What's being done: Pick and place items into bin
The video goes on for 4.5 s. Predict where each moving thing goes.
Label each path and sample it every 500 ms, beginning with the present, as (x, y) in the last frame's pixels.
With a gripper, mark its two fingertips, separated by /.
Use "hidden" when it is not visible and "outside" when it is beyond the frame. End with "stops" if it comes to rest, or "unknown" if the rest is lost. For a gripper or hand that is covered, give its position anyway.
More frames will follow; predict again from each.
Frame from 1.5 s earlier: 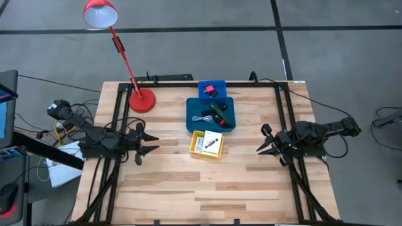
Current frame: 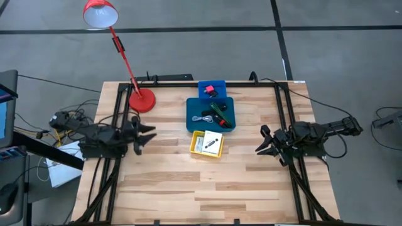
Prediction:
robot's left gripper: (156, 128)/(157, 134) (152, 116)/(154, 121) stops

